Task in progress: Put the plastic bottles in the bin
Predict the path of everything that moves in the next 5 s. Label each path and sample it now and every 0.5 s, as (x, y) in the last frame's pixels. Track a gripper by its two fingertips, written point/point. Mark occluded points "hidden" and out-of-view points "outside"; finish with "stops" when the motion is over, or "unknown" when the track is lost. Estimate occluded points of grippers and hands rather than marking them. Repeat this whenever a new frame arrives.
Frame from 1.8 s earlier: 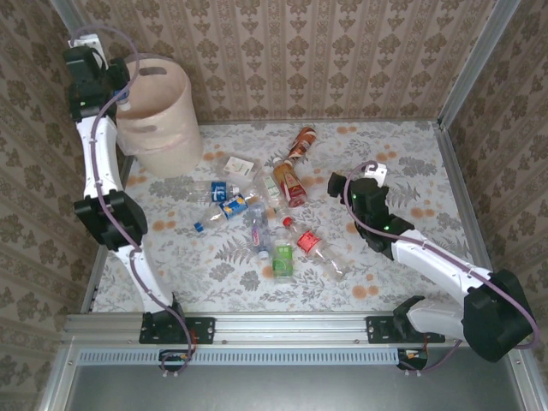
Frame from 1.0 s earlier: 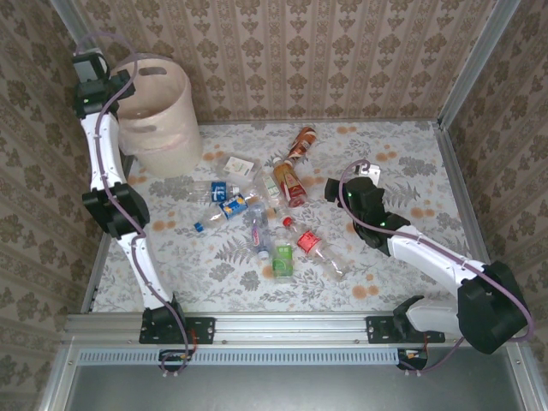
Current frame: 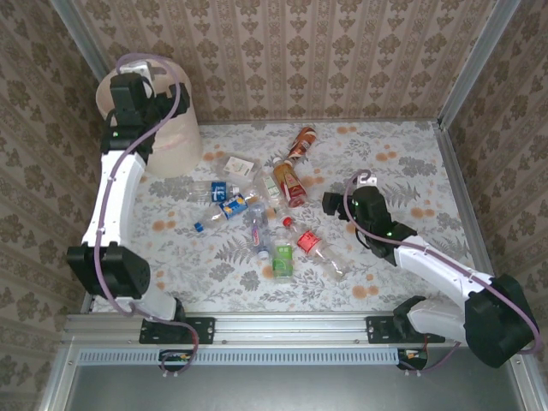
blue-label bottle with white cap: (211, 191) (211, 191) (211, 191) (211, 191) (211, 191) (210, 190) (205, 174) (211, 135) (173, 77) (152, 73) (153, 81)
robot's left gripper: (145, 99)/(178, 90) (174, 145)/(201, 131) (184, 188)/(210, 171) (190, 204)/(203, 179) (198, 201)/(204, 181) (197, 194)/(201, 179) (188, 169)/(197, 157) (190, 124)/(205, 116) (151, 60)/(169, 52) (117, 55)/(133, 46) (140, 68)/(154, 62)
robot's right gripper: (330, 194)/(360, 196) (314, 224)/(342, 220) (314, 221)/(342, 218) (317, 214)/(346, 211) (325, 212)/(355, 210) (325, 212)/(355, 210) (323, 208)/(352, 206) (319, 203)/(348, 198) (320, 198)/(350, 193) (322, 195)/(352, 191) (323, 195)/(354, 190)

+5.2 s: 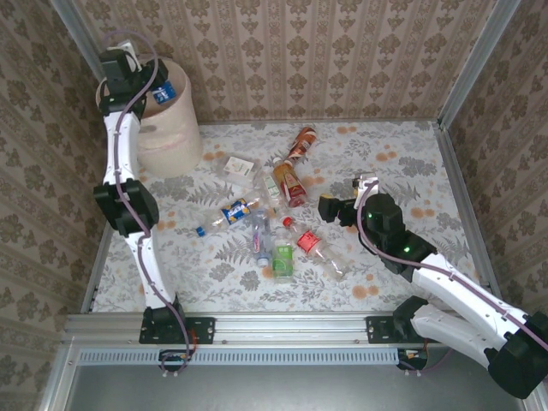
square clear bottle with white label: (237, 168) (237, 168) (237, 168) (237, 168) (237, 168) (237, 168) (237, 168) (237, 168) (236, 166) (238, 154) (232, 115)
robot's left gripper: (147, 72)/(161, 66) (157, 71)/(176, 63) (163, 67)/(190, 56) (188, 80)/(220, 71) (222, 115)/(254, 105) (227, 158)/(251, 140) (228, 174)/(245, 155) (230, 177)/(246, 158) (231, 175)/(245, 158) (226, 165)/(245, 153) (232, 123)/(254, 119)

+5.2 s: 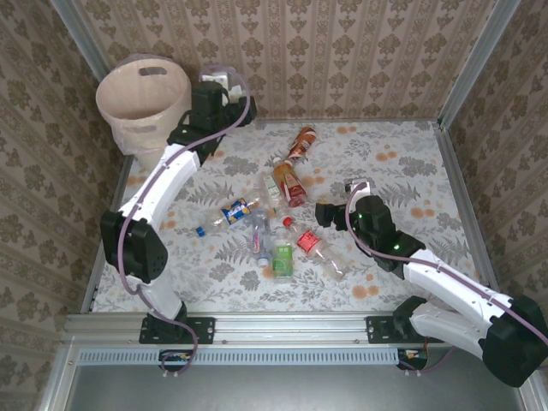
square clear bottle with white label: (228, 94) (172, 60) (143, 72) hidden hidden hidden hidden hidden hidden hidden hidden
robot's left gripper: (224, 105)/(248, 102) (164, 73)/(191, 69) (132, 80)/(157, 74) (132, 91)/(162, 82) (132, 91)/(161, 80) (141, 93)/(171, 82) (166, 137)/(192, 122) (157, 154)/(183, 137) (153, 164)/(178, 146) stops
robot's right gripper: (321, 203)/(350, 198) (320, 201)/(350, 197) (320, 200)/(349, 196) (318, 200)/(348, 196) (317, 196)/(346, 193) (317, 172)/(345, 177) (299, 148)/(324, 159) (291, 141)/(309, 151) (299, 149)/(311, 154) (297, 153)/(311, 159) (297, 154)/(309, 157)

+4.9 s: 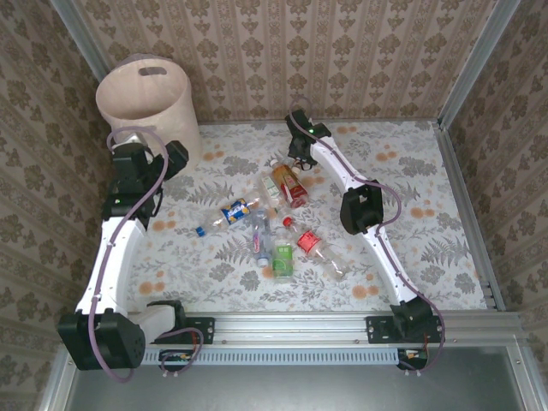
brown coffee bottle: (302, 149) (301, 142) (278, 135) (254, 149) (213, 121) (171, 90) (147, 81) (156, 94) (168, 101) stops
robot's left gripper: (152, 167)/(177, 148) (177, 155)/(200, 142) (229, 142)/(244, 137) (236, 138)/(254, 132) (241, 136)/(252, 132) (155, 75)/(171, 68) (117, 76)/(127, 63) (122, 90)/(128, 70) (132, 93)/(139, 70) (126, 83)/(142, 57) (143, 120)/(162, 99)
robot's right gripper: (297, 154)/(309, 158) (295, 146)/(307, 147) (271, 146)/(281, 144) (249, 158)/(258, 152) (244, 162)/(256, 152) (254, 166)/(277, 152) (262, 177)/(285, 163) (269, 180)/(293, 166) (281, 177)/(308, 168) (286, 191)/(313, 185) (291, 190)/(313, 182)

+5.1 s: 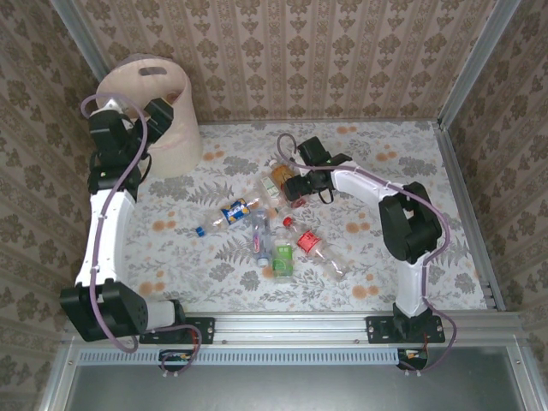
gold and red tea bottle: (289, 184) (289, 183) (301, 182) (314, 179) (311, 176) (295, 170) (285, 170) (280, 169) (259, 157) (221, 128) (179, 94)
robot's left gripper: (145, 126)/(164, 105) (143, 132)/(164, 111) (162, 135)/(184, 116) (212, 138)/(232, 125) (263, 157)/(281, 150) (280, 170)/(300, 166) (284, 170)/(299, 169) (282, 170)/(296, 168) (254, 156)/(269, 153) (225, 115)/(241, 111) (159, 64)/(179, 57)
robot's right gripper: (290, 192)/(313, 183) (288, 199)/(309, 189) (300, 197)/(316, 191) (314, 199)/(332, 196) (306, 195)/(322, 194) (290, 194)/(303, 191) (282, 195)/(295, 192) (280, 197)/(299, 191) (291, 186)/(314, 184) (303, 180)/(329, 180) (305, 179)/(331, 179)

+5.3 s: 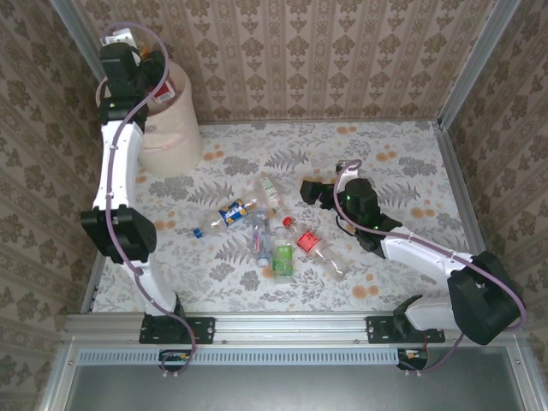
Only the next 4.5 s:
gold and red tea bottle: (154, 74) (131, 88) (122, 98) stops
robot's left gripper: (135, 63)/(156, 56) (110, 83)/(134, 77) (103, 90)/(128, 83) (106, 88)/(135, 77) (116, 79)/(150, 68) (173, 122)/(205, 117) (228, 193)/(255, 188) (245, 224)/(269, 222) (248, 229)/(269, 228) (250, 229)/(268, 228)
robot's right gripper: (305, 181)/(331, 181) (308, 183)/(335, 183) (309, 182)/(336, 181) (311, 183)/(338, 182) (312, 182)/(339, 181) (311, 186)/(339, 186) (313, 188)/(341, 189) stops

